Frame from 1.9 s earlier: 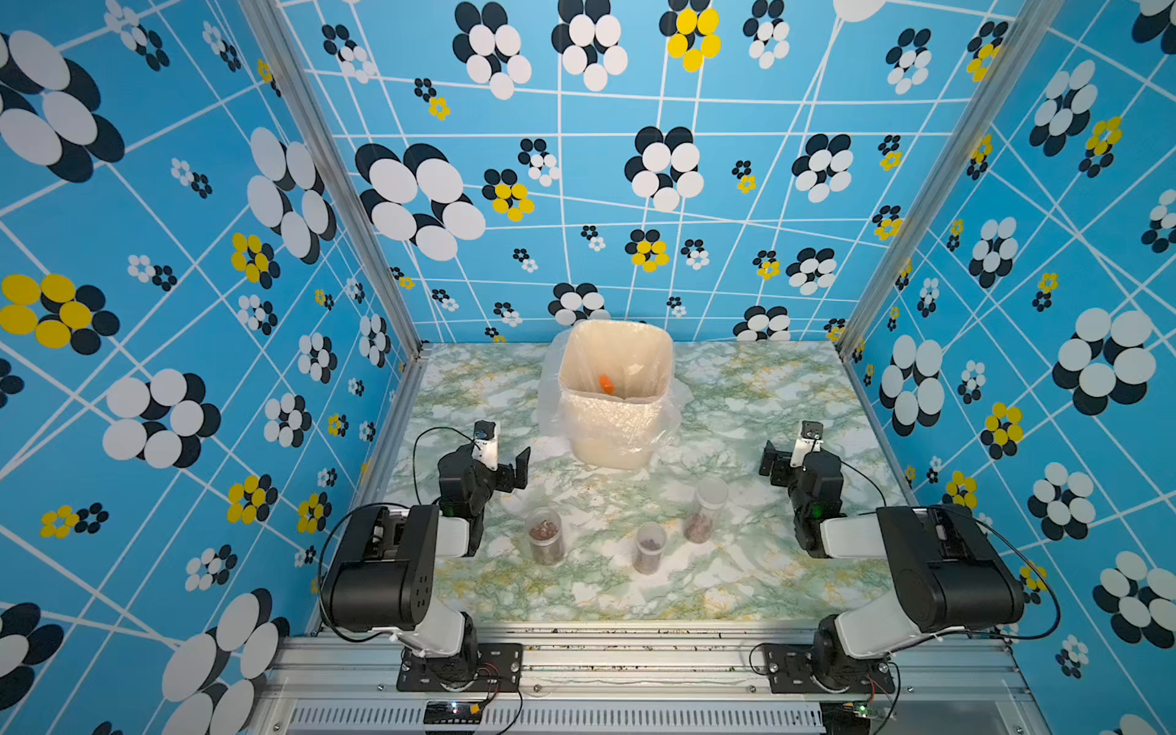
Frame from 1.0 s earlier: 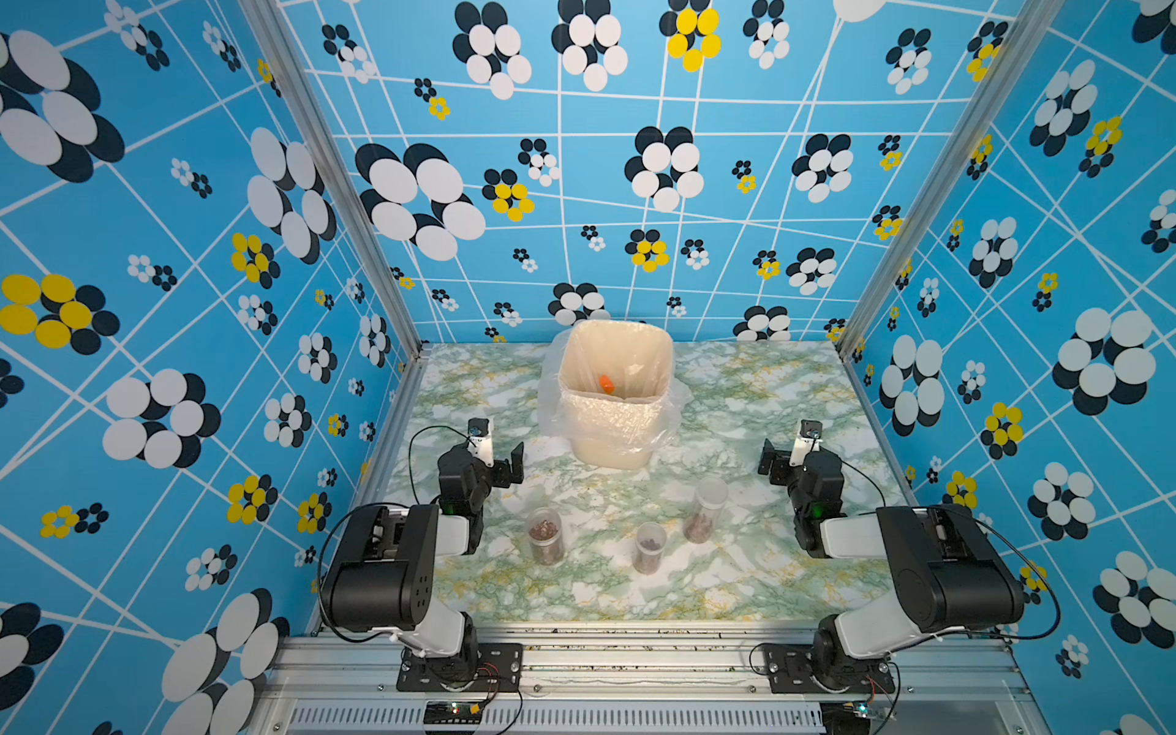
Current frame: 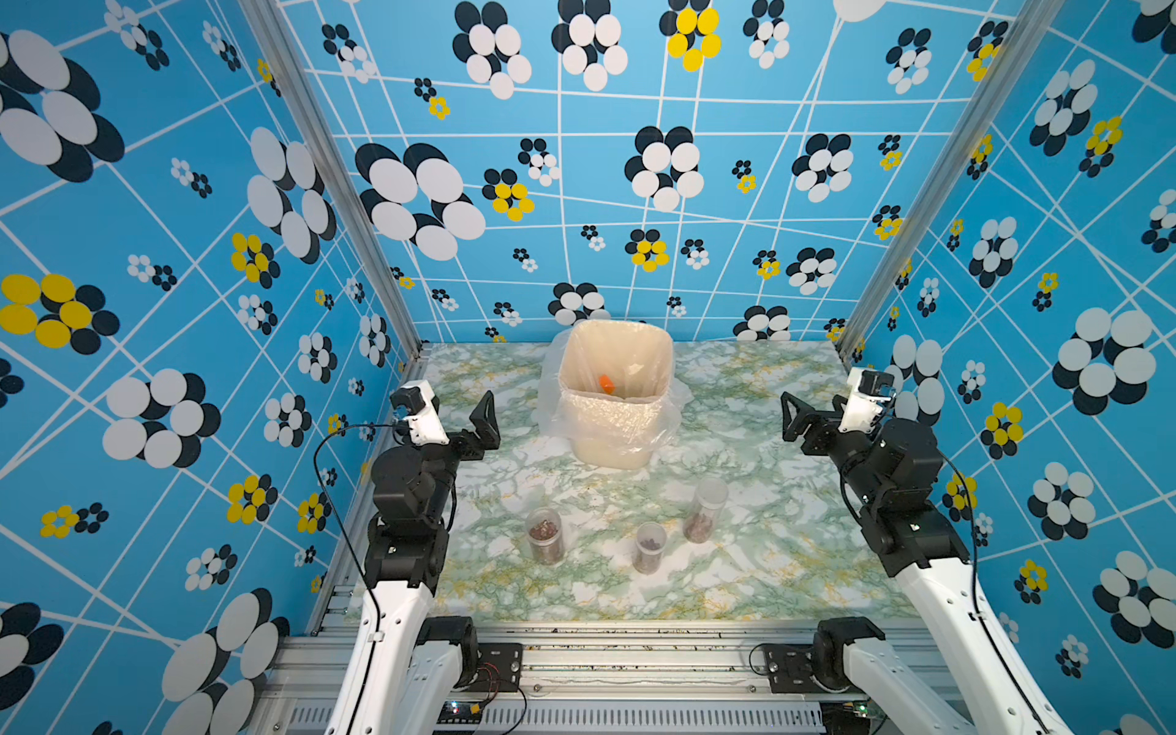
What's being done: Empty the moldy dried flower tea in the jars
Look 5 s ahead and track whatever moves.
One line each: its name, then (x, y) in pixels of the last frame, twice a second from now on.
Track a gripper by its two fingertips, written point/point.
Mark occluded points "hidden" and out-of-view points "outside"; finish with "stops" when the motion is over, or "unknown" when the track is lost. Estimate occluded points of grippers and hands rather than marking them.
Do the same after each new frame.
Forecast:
clear plastic flower tea jar: (704, 513) (704, 513) (704, 513) (705, 513) (688, 486) (657, 471) (633, 470) (621, 477) stops
translucent jar lid: (711, 492) (711, 492) (711, 492) (713, 494) (702, 470) (679, 458) (660, 457) (649, 462) stops
robot's left gripper: (442, 396)/(494, 395) (559, 437)/(597, 461) (585, 456)/(620, 479) (590, 455)/(625, 474) (600, 440)/(630, 464) (609, 444)/(634, 483) (619, 454)/(638, 503) (620, 453)/(638, 502) (626, 461)/(638, 498) stops
robot's right gripper: (783, 396)/(832, 399) (704, 464)/(745, 449) (700, 500)/(735, 484) (705, 501)/(728, 489) (696, 474)/(719, 463) (672, 456)/(693, 446) (657, 454)/(675, 445) (646, 462)/(662, 454) (645, 465)/(660, 456) (644, 468)/(661, 459) (645, 459)/(671, 452)

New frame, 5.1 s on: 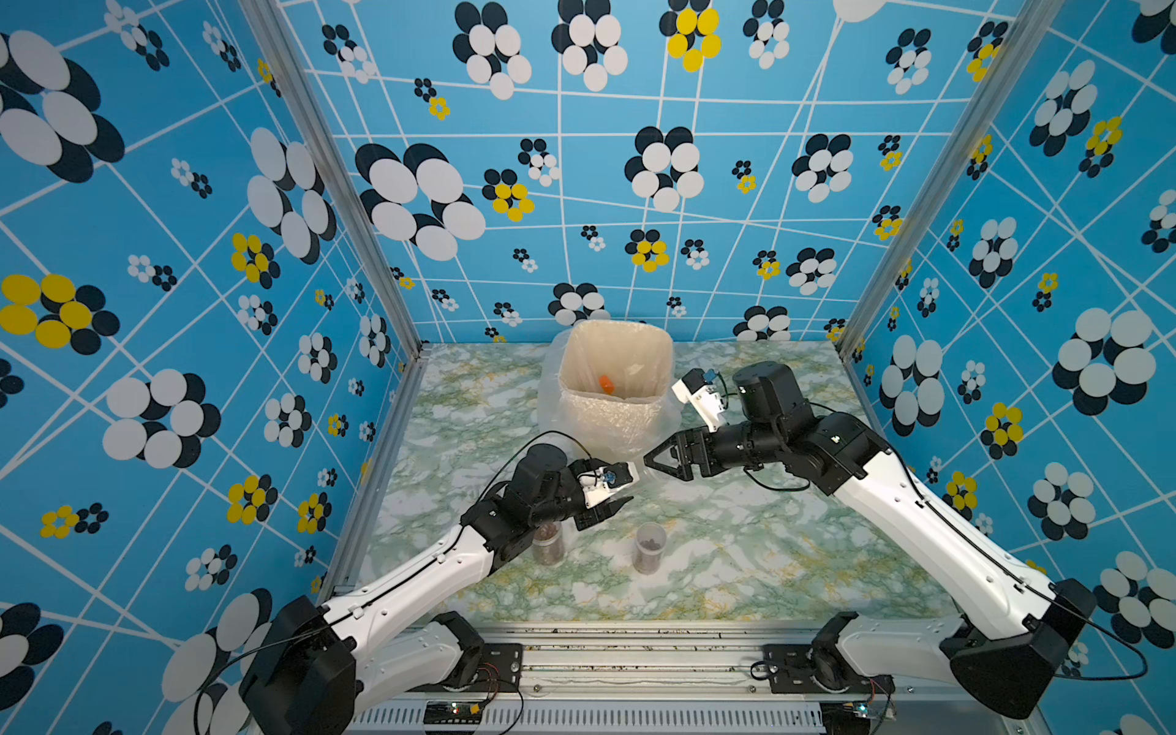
robot's right gripper: (646, 461)/(671, 454) (646, 467)/(665, 464) (650, 477)/(665, 470) (658, 490)/(663, 466) (652, 462)/(676, 439) (645, 459)/(670, 457) (649, 469)/(664, 460) (660, 489)/(663, 462) (665, 467)/(686, 436) (646, 456)/(671, 454) (644, 464)/(665, 462)

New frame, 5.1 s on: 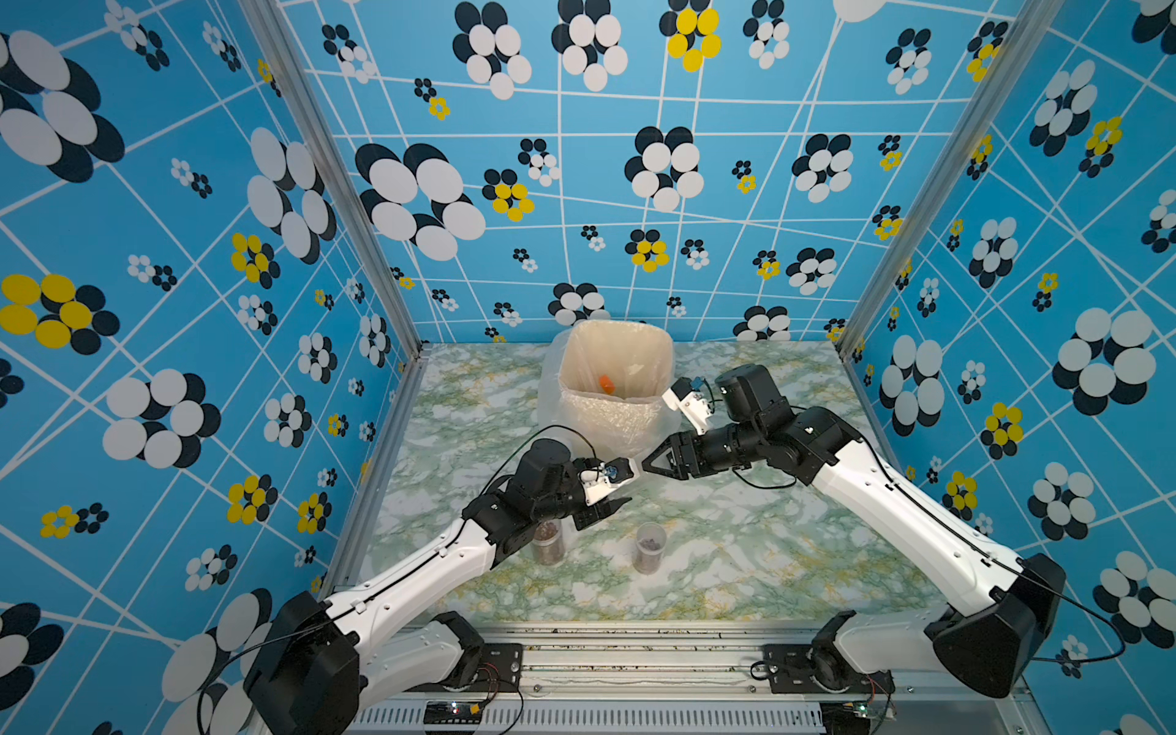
robot's left gripper: (621, 470)/(630, 495) (628, 480)/(635, 506) (635, 489)/(639, 516) (630, 481)/(636, 507) (626, 481)/(633, 506) (629, 493)/(634, 519) (631, 493)/(636, 518) (625, 481)/(631, 506) (623, 478)/(630, 504) (621, 479)/(628, 505) (628, 490)/(633, 516)
robot's right gripper: (644, 467)/(662, 464) (651, 481)/(663, 466) (661, 496)/(664, 469) (658, 468)/(687, 443) (651, 474)/(667, 470) (656, 490)/(665, 471) (660, 494)/(664, 467) (655, 452)/(684, 444) (648, 463)/(672, 465) (646, 474)/(663, 475) (653, 490)/(662, 472)

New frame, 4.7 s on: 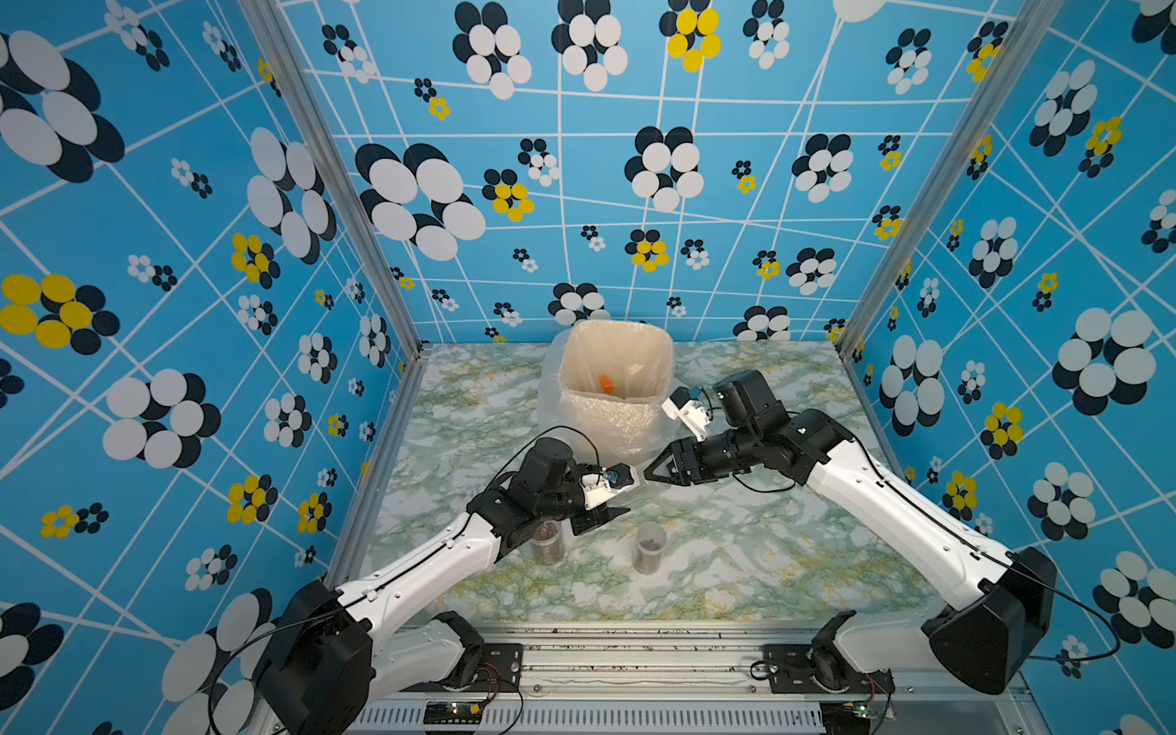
clear plastic flower tea jar: (617, 487) (621, 489) (617, 480) (617, 478) (617, 478) (619, 483) (623, 487) (621, 484) (617, 481) (611, 475) (603, 463)
translucent jar lid: (647, 472) (654, 478) (647, 467) (647, 463) (647, 465) (650, 470) (660, 476) (665, 473) (679, 468) (692, 466) (701, 468)
robot's left gripper: (622, 481)/(629, 506) (631, 491)/(635, 517) (630, 476)/(637, 501) (627, 471)/(634, 496) (625, 471)/(633, 496) (628, 481)/(634, 506) (633, 493)/(637, 518) (634, 491)/(638, 515) (632, 483)/(638, 508) (627, 471)/(634, 497) (612, 444)/(624, 471)
robot's right gripper: (646, 476)/(663, 474) (656, 494)/(661, 469) (660, 467)/(685, 434) (650, 459)/(679, 456) (648, 465)/(666, 464) (653, 479)/(666, 465) (663, 494)/(665, 465) (665, 491)/(668, 461) (676, 475)/(688, 448) (689, 460)/(711, 445) (704, 456)/(729, 453)

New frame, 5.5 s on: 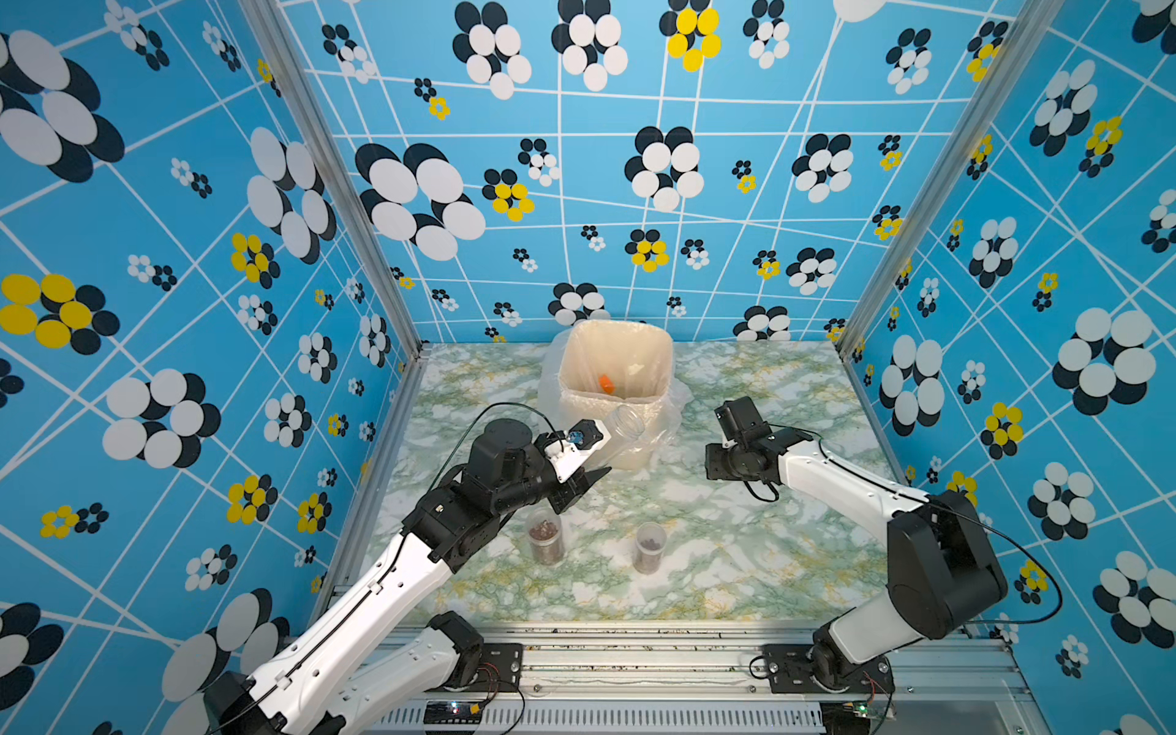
clear plastic flower tea jar: (595, 450) (587, 433) (579, 416) (573, 405) (570, 398) (566, 390) (564, 380) (564, 371) (569, 364) (575, 359) (578, 357)
robot's left gripper: (596, 443)/(611, 467) (579, 429)/(595, 452) (565, 422)/(583, 443) (559, 412)/(576, 433) (549, 399)/(566, 421) (543, 385)/(558, 408) (535, 371)/(547, 394) (532, 361)/(541, 385) (536, 352)/(541, 377) (542, 347)/(543, 371) (545, 330)/(542, 353)
robot's right gripper: (707, 465)/(731, 466) (701, 471)/(724, 472) (698, 470)/(726, 473) (697, 457)/(732, 462) (706, 409)/(750, 417) (703, 400)/(745, 409) (697, 399)/(737, 407) (696, 400)/(735, 408) (693, 403)/(732, 411) stops

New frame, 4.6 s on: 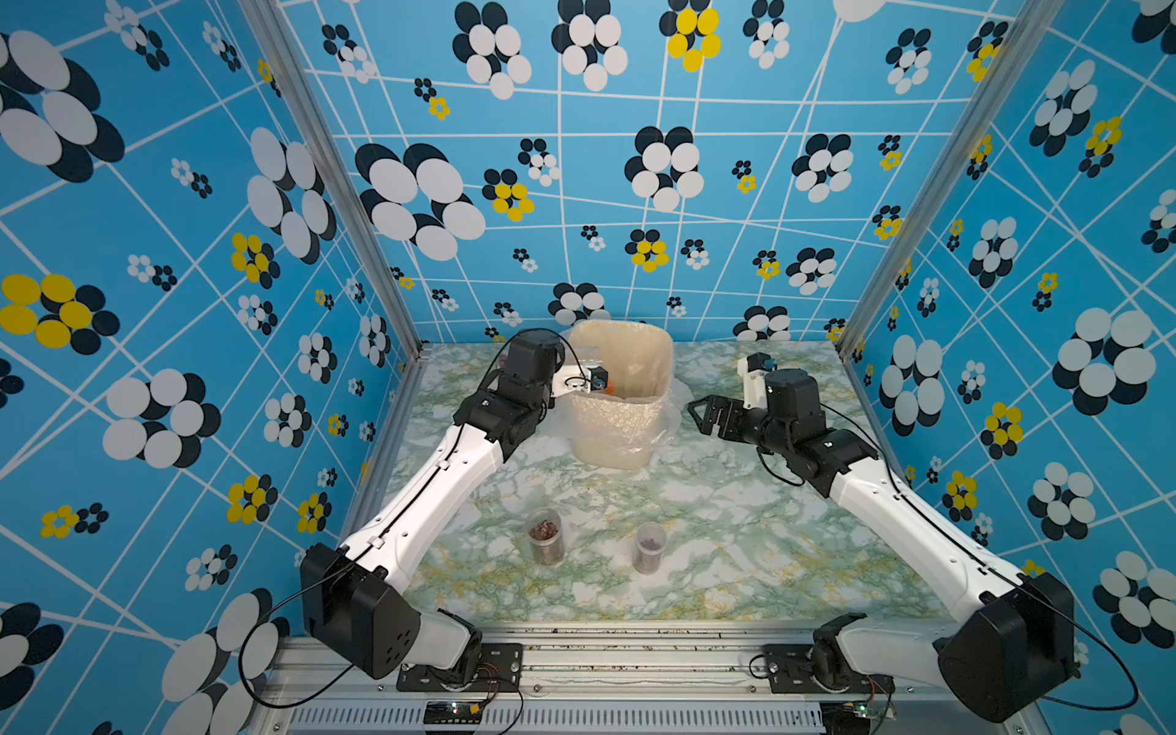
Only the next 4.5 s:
robot's left gripper: (542, 343)/(542, 368) (547, 324)/(542, 347) (558, 319)/(550, 339) (562, 317)/(551, 334) (565, 313)/(556, 332) (560, 336)/(560, 358) (565, 337)/(567, 360) (571, 339)/(574, 362) (569, 339)/(574, 362) (561, 333)/(574, 364)
robot's right gripper: (690, 407)/(728, 414) (687, 409)/(724, 417) (679, 401)/(711, 413) (670, 384)/(691, 402) (672, 370)/(693, 388) (643, 347)/(656, 366) (613, 338)/(621, 352) (606, 340)/(609, 348) (604, 344)/(604, 347) (599, 345)/(599, 348)

